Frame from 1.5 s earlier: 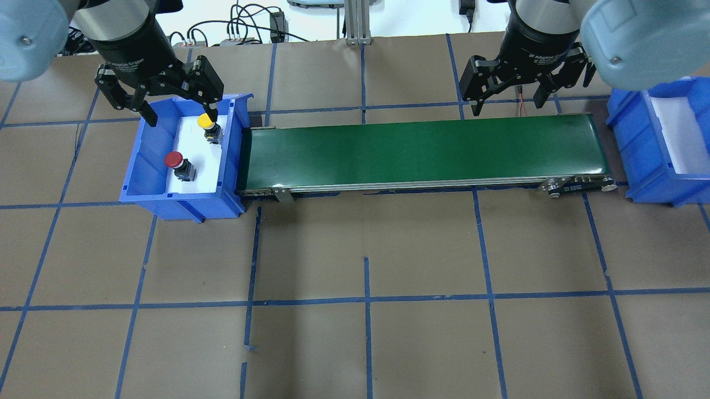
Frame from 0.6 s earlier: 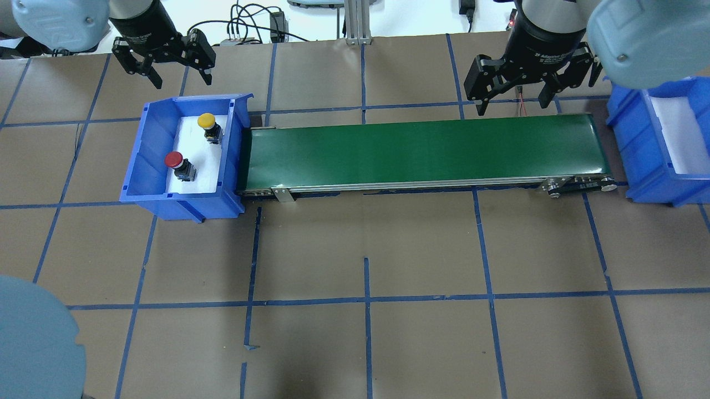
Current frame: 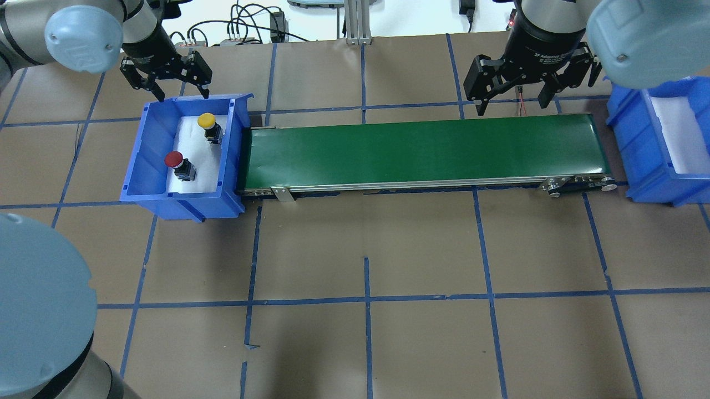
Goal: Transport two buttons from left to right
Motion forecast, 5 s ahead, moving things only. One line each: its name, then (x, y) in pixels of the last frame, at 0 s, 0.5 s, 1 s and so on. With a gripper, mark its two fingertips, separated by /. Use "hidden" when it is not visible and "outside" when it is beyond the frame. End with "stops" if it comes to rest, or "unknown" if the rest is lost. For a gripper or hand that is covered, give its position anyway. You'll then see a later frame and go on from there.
yellow push button: (210, 127) (210, 127) (210, 127) (209, 127) (197, 119) (198, 110) (228, 116) (258, 122) (278, 129) (290, 136) (299, 139)
robot's left gripper: (164, 98)/(205, 95) (175, 110)/(213, 107) (190, 121)/(223, 117) (194, 131)/(219, 127) (195, 126)/(208, 124) (182, 106)/(196, 105) (215, 104)/(231, 104) (262, 128)/(277, 126) (273, 134)/(287, 132) (285, 141)/(299, 140) (275, 131)/(312, 125)

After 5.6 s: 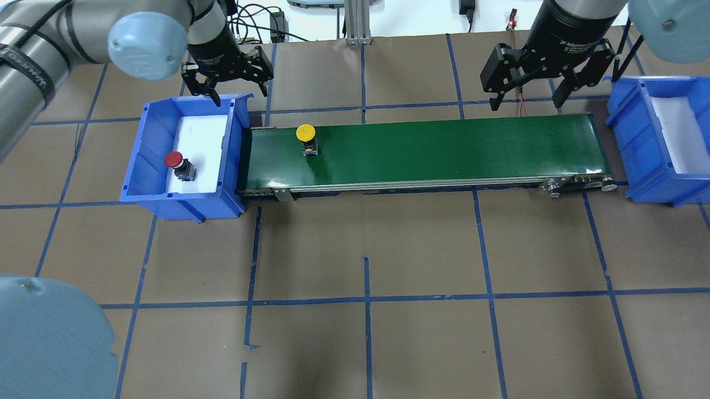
yellow push button: (307, 140) (313, 140) (321, 139) (329, 139) (335, 139) (342, 139) (349, 138) (356, 137) (362, 137) (368, 137) (375, 137)
red push button: (180, 165) (180, 165) (180, 165) (180, 165) (180, 165) (181, 159) (201, 128) (227, 102) (272, 119) (290, 131) (293, 136)
robot's left gripper: (202, 99)/(245, 91) (151, 117)/(192, 111) (155, 147)/(195, 142) (160, 160)/(198, 155) (165, 164)/(196, 161) (172, 157)/(189, 156) (182, 123)/(200, 123) (218, 99)/(237, 96) (267, 120)/(285, 116) (283, 130)/(300, 126) (285, 134)/(302, 131)
robot's right gripper: (495, 107)/(552, 105) (509, 109)/(563, 100) (545, 111)/(585, 86) (575, 109)/(595, 71) (586, 131)/(583, 88) (582, 144)/(567, 105) (578, 147)/(563, 109) (569, 144)/(557, 108) (565, 145)/(554, 109) stops

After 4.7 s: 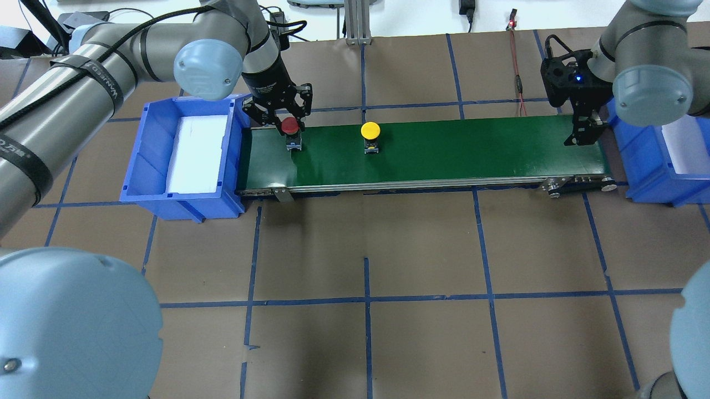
yellow push button: (371, 137) (378, 136) (384, 136) (389, 136) (396, 136) (400, 136) (409, 135) (416, 135) (422, 135) (428, 135) (434, 134)
red push button: (292, 133) (294, 137) (300, 139) (306, 139) (312, 139) (315, 138) (325, 137) (331, 137) (337, 137) (344, 137) (349, 136)
robot's left gripper: (284, 132)/(301, 128) (285, 135)/(303, 131) (269, 122)/(303, 114) (233, 107)/(273, 97) (172, 98)/(221, 92) (155, 102)/(208, 95) (146, 113)/(201, 108) stops

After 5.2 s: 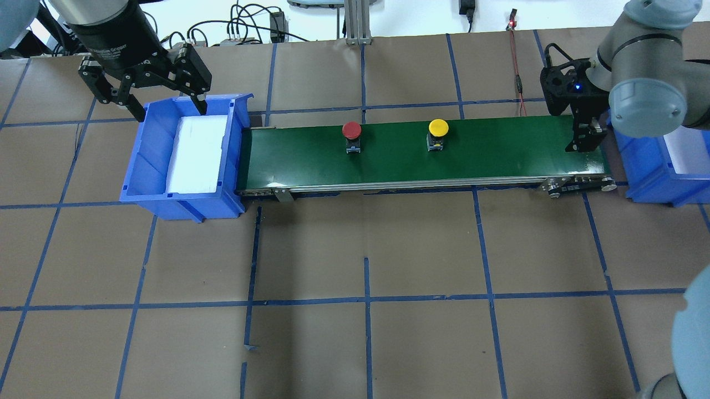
yellow push button: (437, 134) (444, 134) (450, 134) (457, 134) (463, 133) (469, 133) (476, 132) (480, 132) (486, 132) (493, 131) (500, 131)
red push button: (352, 136) (359, 136) (365, 136) (371, 136) (378, 135) (384, 135) (390, 135) (395, 135) (402, 135) (408, 135) (415, 134)
robot's right gripper: (568, 150)/(558, 114) (568, 150)/(558, 113) (564, 150)/(553, 114) (559, 151)/(549, 115) (559, 150)/(549, 114) (561, 148)/(552, 112) (561, 148)/(553, 111) (561, 146)/(553, 110) (561, 147)/(553, 110) (558, 147)/(550, 111) (550, 146)/(543, 110)

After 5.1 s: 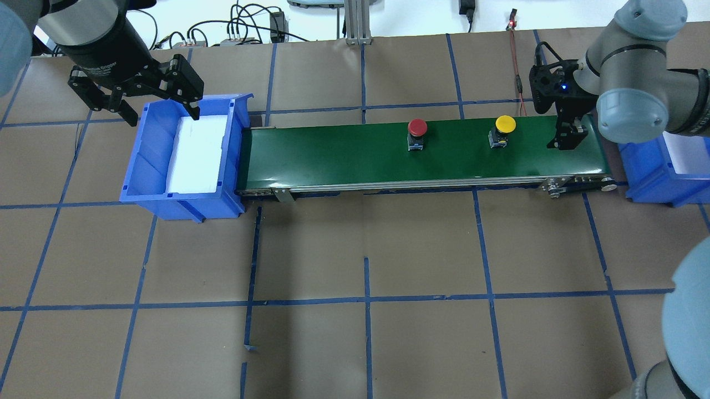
yellow push button: (501, 131) (507, 131) (512, 131) (517, 130) (526, 130) (530, 130) (536, 129) (541, 129) (547, 128) (563, 114) (603, 111)
red push button: (416, 134) (421, 134) (427, 134) (431, 133) (440, 133) (445, 133) (450, 133) (456, 132) (463, 132) (469, 132) (475, 132)
robot's right gripper: (550, 147)/(543, 110) (549, 147)/(542, 110) (549, 149)/(542, 113) (550, 148)/(543, 113) (550, 150)/(542, 114) (550, 151)/(542, 116) (550, 151)/(542, 116) (550, 151)/(542, 116) (548, 149)/(542, 120) (553, 133)/(549, 117) (623, 104)/(619, 87)

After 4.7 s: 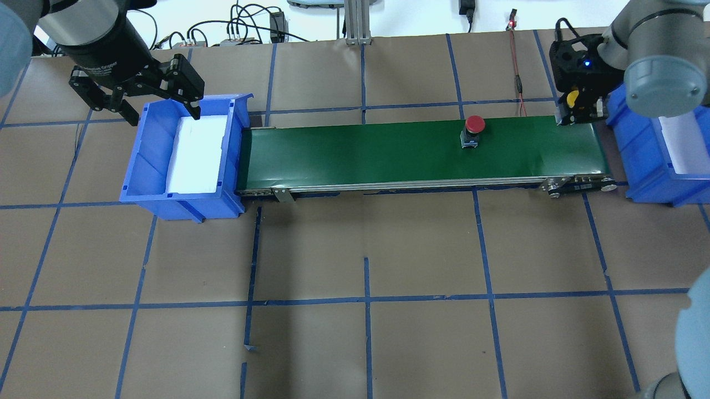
yellow push button: (569, 107) (622, 112) (674, 117) (696, 125) stops
red push button: (472, 132) (477, 131) (483, 131) (489, 131) (495, 130) (498, 130) (506, 130) (511, 130) (516, 129) (521, 129) (526, 129)
robot's right gripper: (567, 122)/(563, 105) (656, 103)/(651, 85) (696, 121)/(690, 105) (694, 141)/(688, 126) (702, 145)/(689, 115) (705, 120)/(688, 83) (630, 107)/(614, 71) (550, 124)/(540, 90) (538, 144)/(528, 111) stops

